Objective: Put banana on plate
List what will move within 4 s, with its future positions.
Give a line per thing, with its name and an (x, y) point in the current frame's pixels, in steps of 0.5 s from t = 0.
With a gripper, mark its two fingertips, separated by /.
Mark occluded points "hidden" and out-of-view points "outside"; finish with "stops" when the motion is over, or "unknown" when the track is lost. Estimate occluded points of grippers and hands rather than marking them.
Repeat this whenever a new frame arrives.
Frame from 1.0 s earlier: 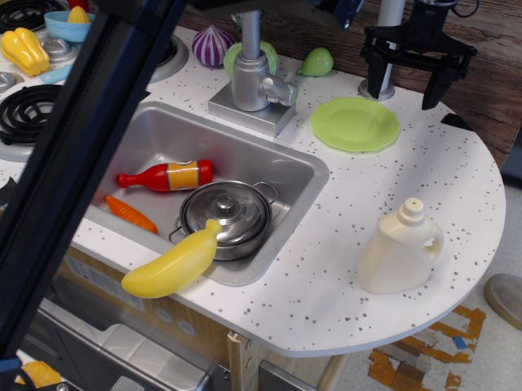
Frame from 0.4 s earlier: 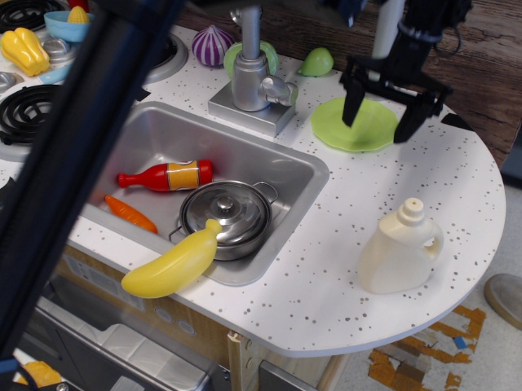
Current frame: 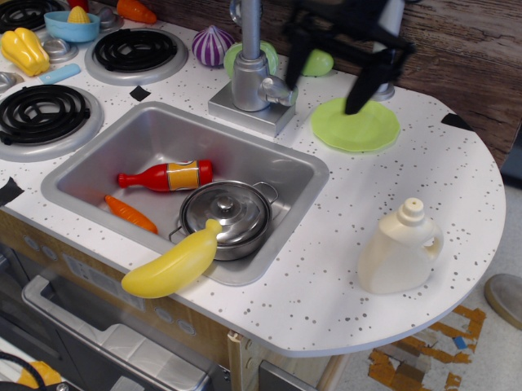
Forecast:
yellow toy banana: (174, 264) (174, 264) (174, 264) (174, 264) (170, 275) (243, 192) (316, 109) (346, 102) (354, 119)
black robot gripper: (290, 87)/(350, 113) (202, 156)/(262, 177) (150, 222)/(200, 248) (156, 255)/(199, 282) (162, 270)/(197, 292) (230, 191)/(268, 209) (299, 112)/(339, 125) (330, 102)/(368, 116) (340, 116)/(375, 127)

